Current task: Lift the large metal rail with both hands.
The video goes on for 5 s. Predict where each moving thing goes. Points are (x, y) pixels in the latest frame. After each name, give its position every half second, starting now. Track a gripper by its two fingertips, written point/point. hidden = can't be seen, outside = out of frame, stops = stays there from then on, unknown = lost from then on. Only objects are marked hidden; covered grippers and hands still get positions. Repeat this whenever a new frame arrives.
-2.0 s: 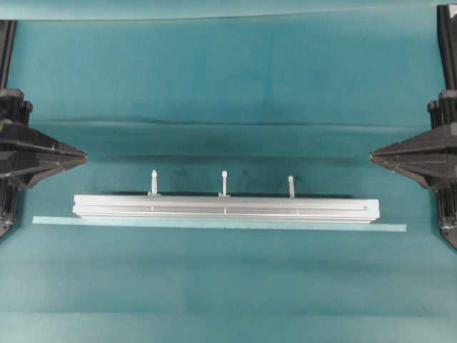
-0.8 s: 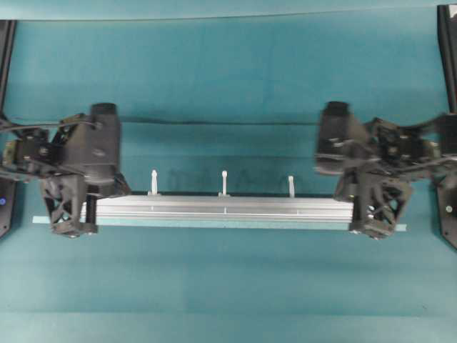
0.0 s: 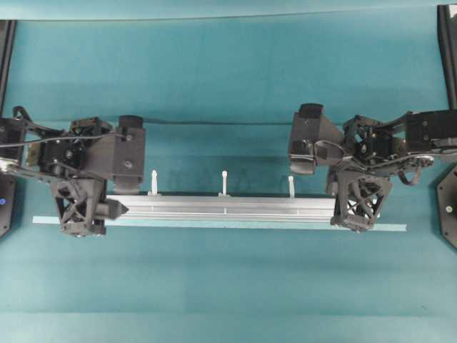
large silver metal rail: (226, 208) (226, 208) (226, 208) (226, 208) (226, 208) (226, 208) (226, 208) (224, 203) (224, 193) (225, 181) (227, 174)
left gripper: (129, 209)/(130, 178) (135, 217)/(136, 184) (136, 222)/(137, 189) (131, 224)/(133, 191) (133, 223)/(134, 191) (136, 216)/(136, 198) (136, 216)/(136, 198) (132, 212)/(133, 194) (125, 204)/(125, 184) (114, 192)/(115, 170) (104, 184)/(106, 160)
right gripper: (326, 194)/(326, 188) (320, 217)/(321, 185) (318, 227)/(319, 193) (320, 229)/(321, 196) (323, 230)/(323, 197) (321, 220)/(321, 202) (320, 220)/(321, 202) (321, 217)/(322, 197) (331, 208)/(331, 187) (346, 196)/(346, 173) (360, 191)/(360, 167)

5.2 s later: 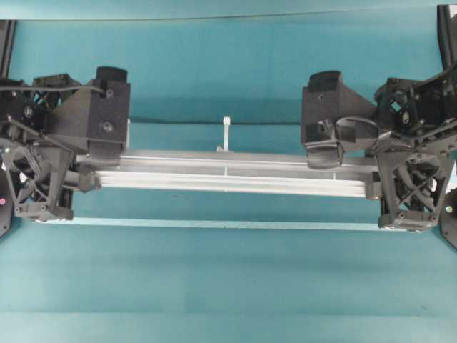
large silver metal rail: (227, 171) (228, 168) (229, 164) (230, 162) (231, 162) (238, 169) (237, 180) (231, 191) (225, 201) (226, 207) (227, 208)
left gripper: (101, 182)/(102, 157) (100, 178)/(102, 153) (100, 174)/(102, 149) (100, 172)/(102, 146) (101, 172)/(102, 146) (113, 177)/(115, 153) (125, 188)/(127, 166) (129, 198)/(131, 178) (132, 209)/(133, 190) (137, 215)/(138, 196) (138, 217)/(140, 198)
right gripper: (365, 190)/(365, 165) (369, 186)/(369, 160) (373, 182)/(374, 155) (375, 180)/(376, 153) (375, 180)/(376, 153) (373, 186)/(374, 161) (356, 196)/(357, 174) (340, 205)/(341, 184) (325, 213)/(326, 194) (321, 218)/(323, 199) (321, 219)/(322, 201)

